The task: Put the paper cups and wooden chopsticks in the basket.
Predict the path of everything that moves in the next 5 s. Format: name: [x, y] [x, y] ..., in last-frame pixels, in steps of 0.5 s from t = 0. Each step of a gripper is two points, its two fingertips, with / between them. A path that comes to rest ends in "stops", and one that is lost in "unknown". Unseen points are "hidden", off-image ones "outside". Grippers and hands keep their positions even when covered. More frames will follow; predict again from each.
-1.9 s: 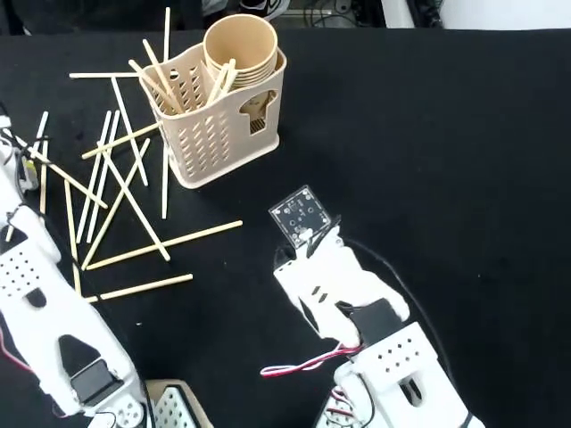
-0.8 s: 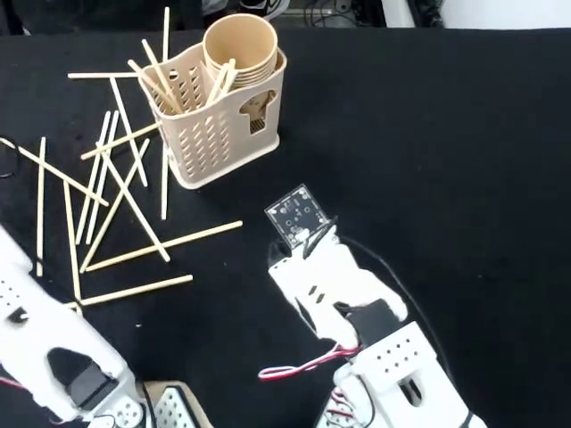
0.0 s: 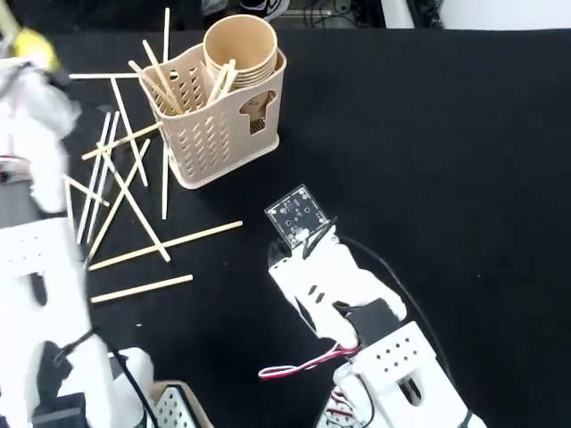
wooden chopstick: [32, 62] [150, 20] [161, 43] [165, 71] [177, 97] [184, 98] stops
wooden chopstick: [128, 292] [128, 292] [128, 292] [128, 292] [128, 292] [128, 293] [125, 311] [110, 351] [114, 325] [116, 320] [118, 319]
left gripper: [7, 36]/[20, 30] [127, 0]/[136, 0] [144, 25]/[152, 21] [140, 69]/[160, 62] [75, 143]/[99, 136] [29, 279]/[55, 272] [39, 308]/[59, 297] [34, 297]/[45, 292] [28, 243]/[45, 237] [43, 242]/[65, 234] [58, 256]/[83, 245]

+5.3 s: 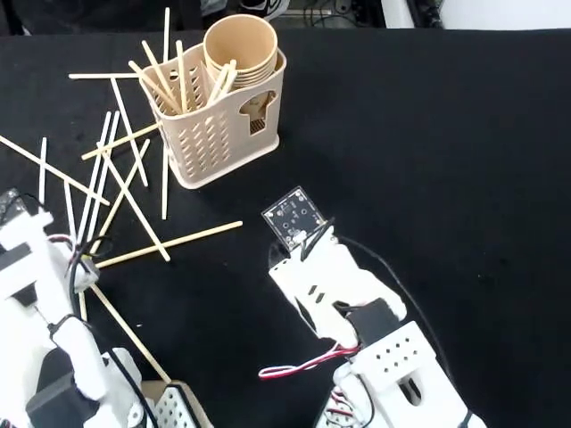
wooden chopstick: [118, 319] [79, 303] [52, 220] [26, 138] [23, 68] [116, 50] [158, 68] [163, 103] stops
wooden chopstick: [76, 254] [64, 256] [61, 255] [58, 255] [55, 254] [55, 254] [55, 254] [55, 254] [55, 254] [57, 254] [53, 200]
wooden chopstick: [42, 206] [37, 207] [34, 207] [30, 208] stops
left gripper: [64, 272]/[89, 259] [61, 272]/[70, 267] [39, 202]/[46, 199] [17, 132]/[22, 131] [17, 68]/[21, 67] [99, 27]/[108, 25] [94, 49]/[110, 46] [33, 120]/[56, 115] [11, 189]/[33, 179] [21, 203]/[38, 193] [19, 147]/[27, 142]

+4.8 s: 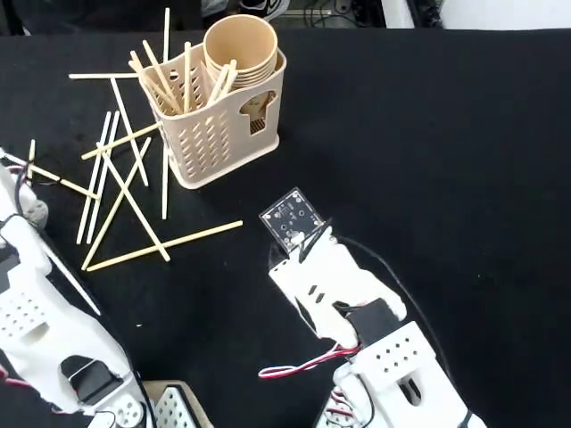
wooden chopstick: [59, 253] [45, 120] [145, 53] [153, 71] [164, 105] stops
wooden chopstick: [27, 210] [27, 210] [27, 210] [27, 210] [27, 210] [26, 210] [22, 210] [19, 210] [7, 207] [7, 165] [64, 89]
wooden chopstick: [41, 172] [41, 172] [41, 172] [41, 172] [41, 172] [42, 174] [44, 180] [46, 185] [57, 172] [56, 162] [56, 162]
left gripper: [23, 202]/[30, 197] [13, 64]/[22, 59] [109, 2]/[119, 0] [136, 49]/[149, 43] [68, 105]/[108, 93] [8, 157]/[36, 149] [9, 169]/[31, 163] [10, 182]/[27, 178] [2, 183]/[9, 180] [0, 134]/[5, 132] [45, 57]/[56, 53]

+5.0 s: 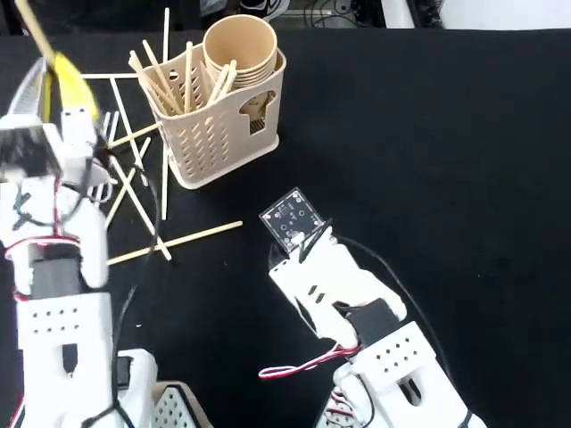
wooden chopstick: [64, 89] [160, 66] [160, 87] [201, 249] [209, 280] [210, 279] [210, 279] [210, 279] [210, 279] [210, 279] [211, 272]
wooden chopstick: [56, 162] [56, 162] [56, 162] [56, 162] [56, 162] [56, 162] [56, 162] [56, 162] [56, 162] [55, 165] [43, 182]
wooden chopstick: [137, 201] [137, 201] [137, 201] [132, 204] [134, 202] [135, 202] [135, 202] [135, 202] [135, 202] [135, 202] [104, 216]
left gripper: [45, 57]/[56, 53] [130, 32]/[141, 29] [136, 68]/[168, 56] [82, 83]/[114, 75] [14, 156]/[24, 151] outside outside outside [0, 169]/[5, 160] [4, 171]/[21, 160] [11, 168]/[18, 164]
right gripper: [275, 245]/[284, 241] [275, 245]/[284, 241] [275, 245]/[284, 241] [274, 247]/[283, 242] [255, 296]/[261, 287] [198, 291]/[208, 272] [178, 283]/[191, 259] [178, 275]/[189, 255] [184, 259]/[196, 239] [182, 266]/[196, 250] [184, 260]/[189, 254]

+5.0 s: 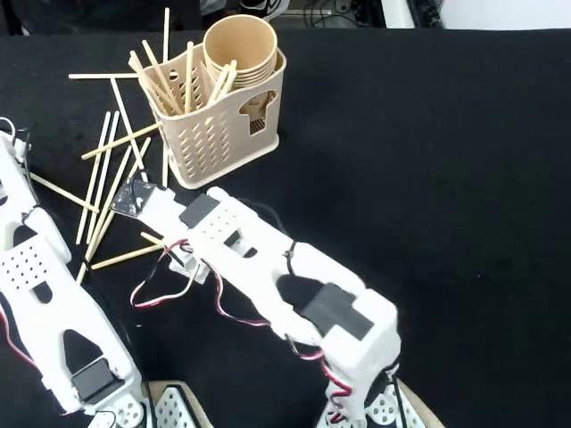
wooden chopstick: [211, 272] [216, 250] [216, 208] [220, 162] [236, 131] [252, 100] [256, 101] [241, 120] [227, 137] [219, 154] [217, 161]
wooden chopstick: [43, 182] [14, 190] [3, 196] [17, 187] [52, 160] [87, 134] [87, 107] [73, 82] [86, 58] [114, 32] [122, 27]
left gripper: [11, 168]/[18, 164] outside outside outside outside [71, 81]/[79, 78] [53, 65]/[63, 61] [26, 36]/[39, 31] [39, 17]/[52, 13] [76, 5]/[89, 4] outside
right gripper: [184, 260]/[189, 254] [191, 240]/[197, 234] [190, 196]/[197, 188] [194, 150]/[203, 140] [215, 123]/[226, 114] [236, 97]/[248, 89] [246, 97]/[258, 91] [231, 115]/[243, 110] [216, 133]/[227, 126] [208, 149]/[218, 142] [205, 156]/[214, 149]

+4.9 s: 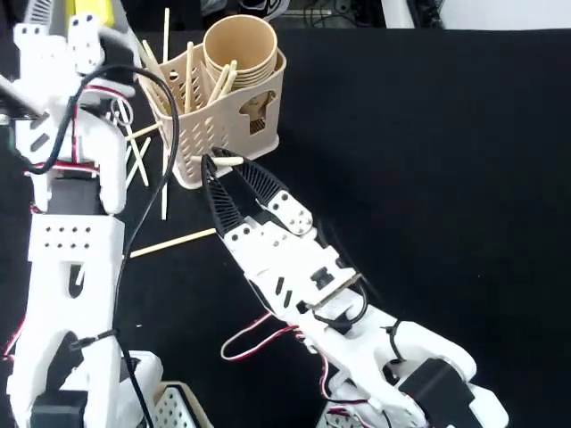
wooden chopstick: [217, 160] [218, 161] [221, 154] [192, 119] [178, 114] stops
wooden chopstick: [118, 18] [141, 64] [161, 99] [163, 103] stops
wooden chopstick: [104, 216] [104, 216] [104, 216] [104, 216] [104, 216] [104, 216] [104, 216] [104, 216] [104, 216] [97, 214] [93, 212]
wooden chopstick: [116, 205] [116, 205] [116, 205] [116, 205] [116, 205] [116, 205] [116, 205] [116, 205] [116, 205] [90, 207] [71, 209]
left gripper: outside outside [106, 28]/[142, 15] [26, 117]/[57, 100] [22, 173]/[45, 163] [25, 182]/[47, 174] [29, 182]/[52, 175] [66, 172]/[97, 171] [91, 164]/[125, 161] [105, 159]/[125, 158] [109, 159]/[119, 159]
right gripper: [205, 156]/[214, 149] [205, 155]/[214, 148] [208, 148]/[217, 141] [180, 114]/[189, 107] [166, 114]/[175, 108] [166, 111]/[191, 91] [188, 119]/[202, 109] [275, 145]/[284, 140] [295, 186]/[301, 183] [291, 205]/[297, 203] [289, 208]/[295, 205]

